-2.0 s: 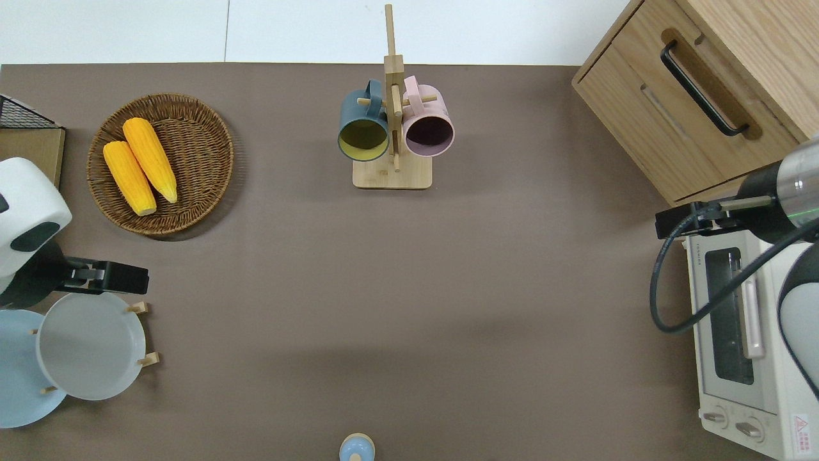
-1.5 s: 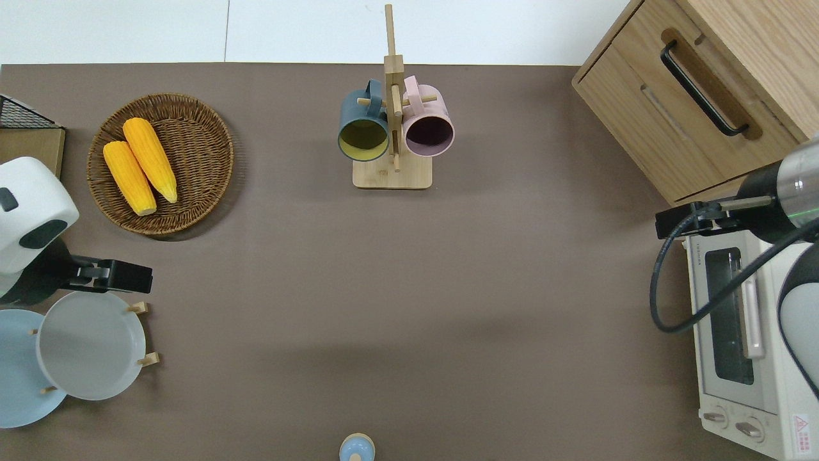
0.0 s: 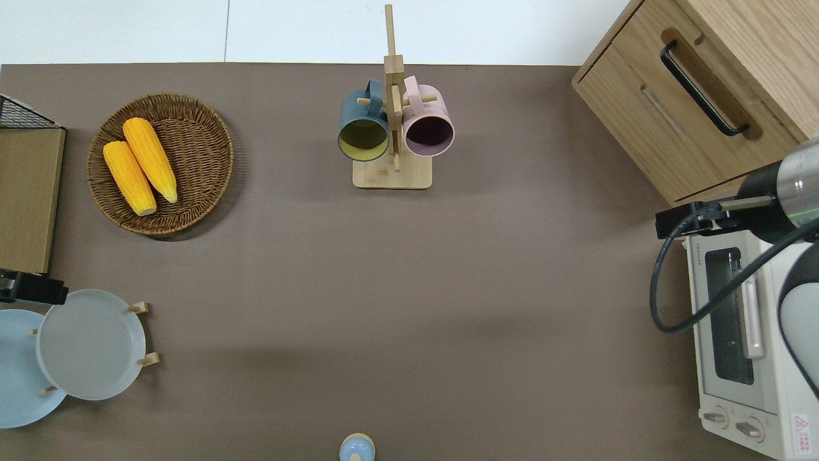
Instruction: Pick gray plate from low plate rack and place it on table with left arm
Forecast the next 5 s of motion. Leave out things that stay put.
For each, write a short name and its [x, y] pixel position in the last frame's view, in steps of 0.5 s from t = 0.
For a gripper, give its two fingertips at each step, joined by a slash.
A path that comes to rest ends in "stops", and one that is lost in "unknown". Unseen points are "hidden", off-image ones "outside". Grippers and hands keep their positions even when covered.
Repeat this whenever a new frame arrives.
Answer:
robot's left gripper: [62, 297]/outside [57, 299]/outside [57, 305]/outside [62, 316]/outside [71, 323]/[10, 315] [83, 330]/[25, 323] [85, 335]/[28, 328] [88, 337]/[31, 330] [89, 337]/[33, 330] [89, 336]/[33, 329] [83, 336]/[45, 332]

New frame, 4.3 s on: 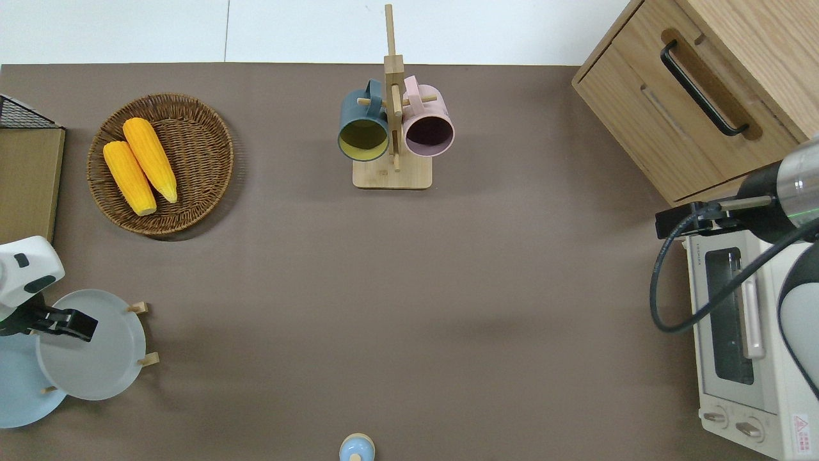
gray plate: [91, 344] [91, 344] [91, 344] [89, 344] [79, 344] [73, 336] [100, 336] [138, 337] [179, 334] [198, 331] [205, 334]
robot's left gripper: [89, 336]/[33, 330] [88, 336]/[35, 330] [70, 335]/[61, 334] [70, 335]/[64, 334] [61, 333]/[55, 332] [44, 320]/[39, 320] [61, 321]/[56, 320] [116, 324]/[111, 323] [164, 323]/[161, 322] [182, 319]/[179, 318] [195, 324]/[192, 323]

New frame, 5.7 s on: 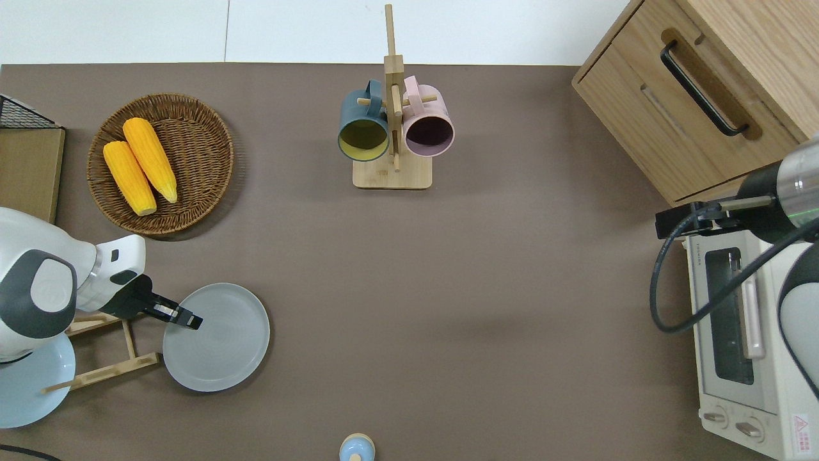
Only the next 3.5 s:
robot's left gripper: [200, 324]/[197, 323] [205, 324]/[199, 322] [218, 323]/[190, 310] [203, 306]/[173, 291] [169, 277]/[127, 264] [148, 250]/[94, 240] [135, 245]/[70, 244] [164, 249]/[95, 241]

